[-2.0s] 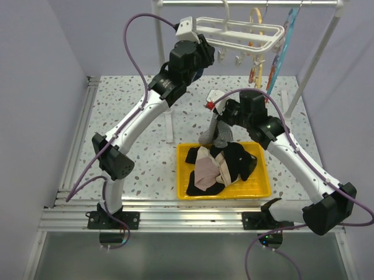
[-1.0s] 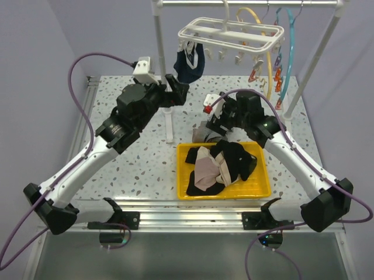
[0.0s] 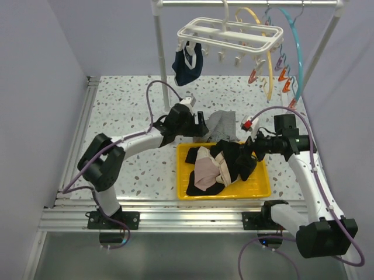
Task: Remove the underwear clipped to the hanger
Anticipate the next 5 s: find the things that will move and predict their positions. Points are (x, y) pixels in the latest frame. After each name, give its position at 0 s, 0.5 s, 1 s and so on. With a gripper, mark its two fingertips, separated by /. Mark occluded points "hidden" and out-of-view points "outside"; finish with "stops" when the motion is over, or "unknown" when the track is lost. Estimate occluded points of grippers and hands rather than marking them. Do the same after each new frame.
grey striped underwear: (216, 127) (216, 127) (199, 137) (191, 152) (207, 162) (208, 167) stops
navy underwear with white trim: (188, 64) (188, 64) (189, 64) (190, 64) (189, 64) (189, 64) (189, 64) (189, 64) (189, 64) (191, 61) (195, 58)
robot's left gripper: (193, 130)/(207, 130) (204, 133)/(204, 133) (203, 117)/(203, 117) (199, 135)/(199, 136) (217, 145)/(217, 145) (201, 149)/(211, 158) (185, 133)/(201, 148) (161, 133)/(181, 142) (143, 142)/(163, 146) (138, 147)/(157, 150) (132, 148)/(151, 149)
robot's right gripper: (236, 162)/(244, 147) (236, 158)/(246, 146) (236, 159)/(244, 145) (234, 156)/(242, 142) (235, 152)/(245, 138) (234, 153)/(243, 138) (230, 157)/(235, 138) (208, 133)/(216, 113) (186, 103)/(198, 87) (179, 88)/(194, 77) (194, 78)/(195, 78)

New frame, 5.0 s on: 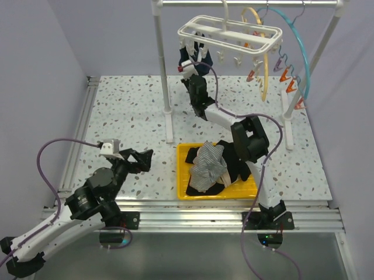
navy underwear with white trim: (196, 57) (191, 64) (191, 74) (196, 79) (196, 81) (196, 82) (196, 81) (196, 81) (198, 81) stops
blue curved clip hanger: (289, 53) (289, 54) (288, 54) (286, 54) (285, 55) (284, 55) stops
robot's left gripper: (132, 148)/(152, 149) (140, 143)/(160, 146) (150, 105)/(171, 108) (164, 75)/(179, 72) (171, 68)/(183, 62) (174, 61)/(184, 55) (181, 55)/(182, 55) (174, 55)/(183, 51) (177, 52)/(184, 48) (181, 48)/(183, 47) (178, 51)/(186, 47)
robot's right gripper: (193, 77)/(194, 77) (200, 88)/(200, 88) (198, 110)/(198, 110) (206, 115)/(206, 115) stops

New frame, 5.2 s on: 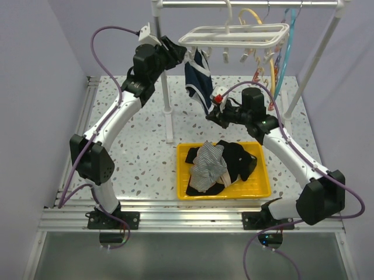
navy underwear with white trim: (199, 79) (199, 76) (197, 72) (199, 75) (201, 77) (204, 79) (208, 81) (209, 84) stops
blue curved clip hanger: (282, 54) (285, 55) (287, 54) (289, 53) (290, 53) (290, 52) (291, 51) (290, 52) stops
robot's left gripper: (176, 52)/(185, 48) (176, 50)/(185, 46) (175, 51)/(185, 47) (181, 49)/(190, 46) (186, 44)/(188, 44) (173, 62)/(188, 59) (171, 81)/(185, 83) (181, 74)/(191, 77) (187, 59)/(196, 62) (192, 56)/(206, 55) (192, 51)/(206, 48)
robot's right gripper: (206, 117)/(206, 117) (205, 114)/(206, 114) (202, 110)/(202, 109) (202, 110)/(202, 109) (202, 111)/(202, 110) (207, 110)/(207, 110) (215, 114)/(215, 114) (220, 116)/(220, 115) (222, 117)/(222, 116) stops

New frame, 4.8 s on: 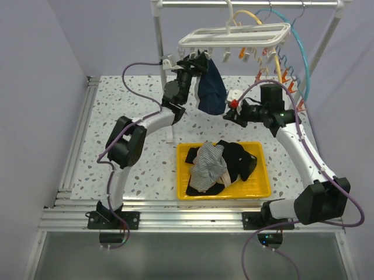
navy underwear with white trim: (210, 86) (210, 87) (212, 86) (211, 88) (211, 90) stops
blue curved clip hanger: (289, 54) (288, 54) (286, 55) (284, 55) (282, 55) (282, 55) (282, 55) (282, 55) (283, 55) (284, 55) (286, 55)
robot's left gripper: (191, 53)/(205, 51) (193, 49)/(207, 45) (189, 42)/(202, 38) (192, 40)/(201, 37) (191, 52)/(201, 49) (190, 53)/(201, 51) (190, 51)/(202, 50) (190, 50)/(202, 49) (188, 42)/(199, 41) stops
robot's right gripper: (224, 117)/(224, 117) (224, 118)/(224, 118) (225, 119)/(225, 119) (225, 121)/(225, 120) (225, 121)/(225, 121) (227, 125)/(227, 124) stops

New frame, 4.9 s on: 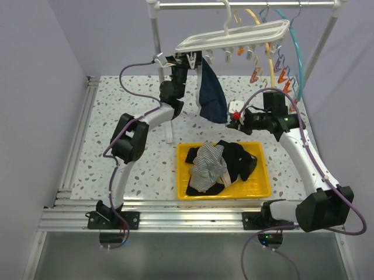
robot's left gripper: (188, 43)/(199, 41) (187, 48)/(198, 46) (188, 45)/(189, 44) (185, 45)/(194, 43) (192, 40)/(194, 39) (192, 40)/(193, 40) (188, 43)/(195, 40) (191, 44)/(201, 38) (191, 49)/(203, 41) (185, 59)/(196, 51) (179, 68)/(192, 62)

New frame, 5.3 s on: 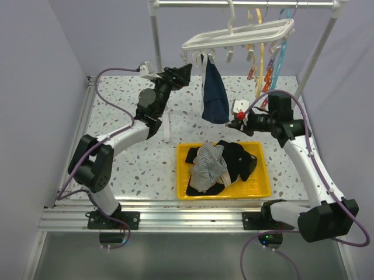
navy underwear with white trim: (214, 93) (211, 93) (207, 93) (204, 89) (202, 83) (195, 75) (200, 62) (187, 70) (224, 70) (231, 69) (227, 62)
white rectangular clip hanger: (237, 36) (238, 36) (237, 36) (235, 36) (232, 37) (230, 37) (231, 36) (237, 36) (262, 36) (268, 39) (262, 38)
yellow curved clip hanger: (257, 51) (257, 51) (257, 51) (257, 51) (256, 50) (255, 50) (255, 50) (265, 50) (295, 52) (301, 52) (303, 48)
blue curved clip hanger: (277, 54) (276, 54) (276, 54) (280, 53) (284, 53) (286, 52) (286, 51) (285, 52) (310, 53) (316, 54) (314, 53)
robot's left gripper: (175, 68)/(190, 64) (184, 87)/(197, 89) (182, 99)/(195, 101) (152, 97)/(169, 103) (141, 104)/(161, 110) (137, 109)/(157, 115) (136, 111)/(155, 117) (133, 112)/(153, 119) (135, 113)/(154, 119) stops
robot's right gripper: (228, 125)/(228, 125) (225, 126)/(225, 125) (217, 130)/(217, 129) (216, 130)/(219, 113) (238, 118)/(253, 98) (257, 79)/(278, 72) (252, 76)/(268, 73) (262, 73)/(264, 73) (295, 73)/(297, 73) (288, 76)/(307, 74) (291, 79)/(319, 71)

